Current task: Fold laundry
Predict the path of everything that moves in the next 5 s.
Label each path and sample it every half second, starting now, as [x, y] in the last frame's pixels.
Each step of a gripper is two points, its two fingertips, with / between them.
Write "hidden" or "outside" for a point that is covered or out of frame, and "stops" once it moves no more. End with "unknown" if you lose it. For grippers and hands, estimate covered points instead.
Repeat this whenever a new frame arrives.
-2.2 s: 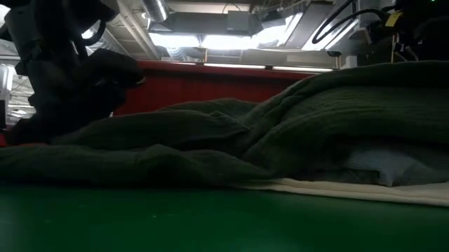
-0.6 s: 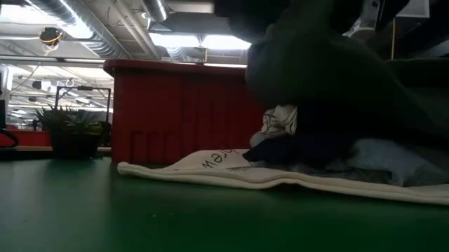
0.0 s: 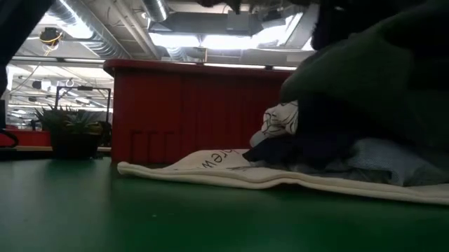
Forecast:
dark green garment: [384, 85] [384, 90] [384, 91] [384, 93] stops
left gripper: [393, 46]/[397, 42] [407, 49]/[411, 46] [403, 48]/[410, 41] [392, 44]/[407, 31] [353, 32]/[372, 19] [313, 81]/[334, 69] [298, 107]/[318, 94] [298, 107]/[318, 94] [298, 107]/[319, 94] [298, 97]/[318, 84] [298, 86]/[318, 73]
right gripper: outside outside outside outside outside [421, 67]/[438, 67] [419, 85]/[437, 85] [416, 91]/[435, 91] [414, 80]/[434, 80] [420, 70]/[438, 70] [426, 60]/[443, 60]

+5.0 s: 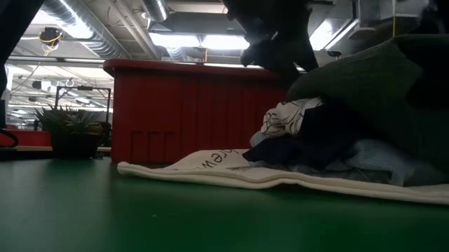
dark green garment: [386, 95] [386, 95] [386, 95] [386, 95] [386, 95] [386, 95] [384, 97] [382, 100] stops
light blue garment: [383, 161] [383, 161] [383, 161] [383, 161] [383, 161] [383, 161] [380, 161] [377, 161] [368, 161] stops
navy garment: [317, 137] [317, 137] [317, 137] [317, 137] [317, 137] [317, 137] [313, 141] [308, 145] [302, 145] stops
white patterned cloth: [289, 118] [289, 118] [289, 118] [289, 118] [289, 118] [288, 119] [284, 126] [279, 132] [274, 133] [277, 127] [278, 124]
left gripper: [298, 85]/[318, 72] [299, 72]/[316, 62] [303, 68]/[319, 57] [304, 83]/[325, 71] [303, 100]/[323, 87] [292, 106]/[310, 97] [278, 121]/[294, 113] [265, 136]/[279, 129] [261, 136]/[269, 132] [265, 118]/[271, 115] [289, 86]/[295, 83]
right gripper: [427, 59]/[443, 59] [431, 50]/[446, 50] [430, 49]/[446, 49] [431, 52]/[446, 52] [424, 63]/[442, 63] [421, 69]/[439, 69] [425, 73]/[441, 73] [429, 80]/[443, 80] [421, 115]/[432, 115] [428, 105]/[435, 105] [431, 102]/[438, 102]

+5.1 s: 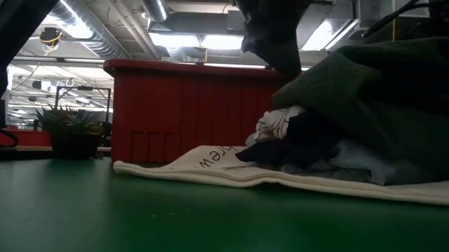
dark green garment: [380, 99] [380, 99] [374, 104] [368, 109] [346, 104] [324, 100] [316, 98] [311, 113] [308, 123] [306, 123] [306, 120]
cream canvas tote bag: [286, 175] [286, 175] [280, 175] [274, 176] [255, 178] [236, 180] [228, 181] stops
light blue garment: [368, 161] [368, 161] [351, 161] [333, 161] [285, 161] [237, 161] [217, 161] stops
navy garment: [303, 143] [303, 143] [287, 146] [270, 149] [229, 147] [188, 144] [172, 143] [171, 147] stops
white patterned cloth: [278, 124] [278, 124] [263, 130] [249, 136] hidden hidden hidden hidden hidden hidden hidden
left gripper: [292, 82]/[298, 78] [319, 59]/[330, 52] [294, 93]/[306, 85] [270, 126]/[282, 119] [263, 101]/[277, 95] [255, 76]/[272, 71] [247, 43]/[259, 37] [231, 67]/[239, 63] [222, 94]/[230, 91] [219, 93]/[228, 90] [224, 59]/[231, 56]
right gripper: [431, 102]/[438, 102] [436, 63]/[443, 63] [427, 37]/[434, 37] [417, 11]/[424, 11] [400, 8]/[408, 7] [382, 5]/[391, 3] [373, 6]/[383, 4] [378, 62]/[389, 61] [394, 92]/[405, 92] [414, 82]/[424, 82] [417, 47]/[428, 47]

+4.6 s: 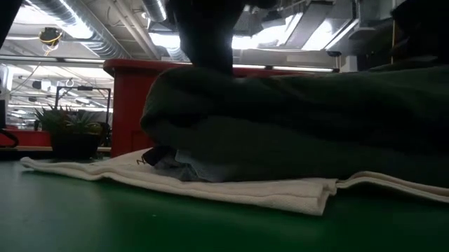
dark green garment: [306, 123] [306, 119] [306, 119] [304, 115] [299, 117] stops
cream canvas tote bag: [228, 181] [228, 181] [228, 181] [227, 181] [218, 181] stops
light blue garment: [216, 165] [216, 163] [216, 163] [215, 162] [208, 162] stops
navy garment: [169, 151] [170, 149] [170, 149] [168, 146] [162, 146] stops
left gripper: [219, 92]/[227, 90] [226, 50]/[232, 48] [237, 76]/[246, 73] [214, 122]/[224, 120] [215, 106]/[225, 104] [216, 101]/[226, 98] [215, 99]/[225, 97] [214, 98]/[225, 96] [209, 119]/[219, 117] [201, 96]/[211, 93] [198, 74]/[207, 71]
right gripper: [417, 80]/[428, 80] [417, 39]/[428, 39] [359, 74]/[370, 74] [375, 115]/[386, 115] [381, 102]/[392, 102] [379, 96]/[390, 96] [375, 94]/[386, 94] [371, 91]/[382, 91] [386, 122]/[396, 122] [390, 102]/[400, 102] [392, 85]/[403, 85]

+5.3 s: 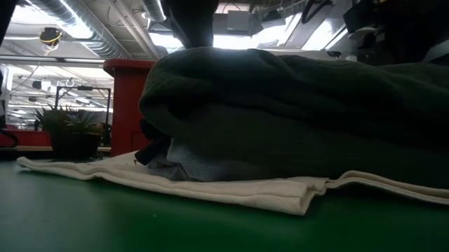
left gripper: [201, 67]/[209, 64] [216, 56]/[224, 53] [221, 40]/[229, 36] outside outside [182, 80]/[191, 77] [159, 111]/[168, 105] [154, 79]/[162, 75] [135, 30]/[149, 28] [82, 122]/[126, 122] [76, 138]/[134, 140]
right gripper: [391, 80]/[402, 80] [389, 76]/[400, 76] [393, 67]/[403, 67] [407, 31]/[417, 31] outside [417, 67]/[428, 67] [429, 95]/[438, 95] outside outside outside outside

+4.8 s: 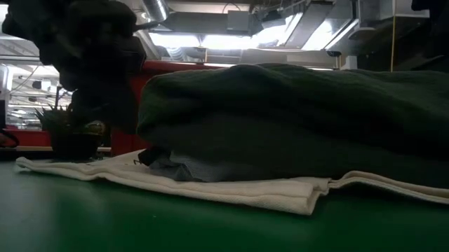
dark green garment: [299, 122] [299, 122] [300, 122] [302, 121] [304, 120] [304, 120] [312, 120] [319, 121] [325, 125] stops
cream canvas tote bag: [220, 181] [220, 181] [221, 181] [224, 181] [226, 182] [226, 182] [237, 183] [247, 181] [253, 175] stops
light blue garment: [208, 166] [208, 166] [209, 166] [213, 165] [215, 165] [215, 165] [227, 167] [242, 165] [251, 163] stops
navy garment: [162, 151] [162, 151] [163, 151] [165, 149] [166, 148] [166, 148] [177, 149] [191, 150] [202, 150] stops
left gripper: [79, 132]/[133, 134] [73, 148]/[136, 147] [66, 158]/[142, 160] [60, 163]/[148, 164] [49, 164]/[146, 164] [35, 164]/[142, 164] [45, 166]/[157, 171] [61, 167]/[170, 169] [91, 165]/[183, 167] [104, 164]/[187, 168] [105, 164]/[187, 168]

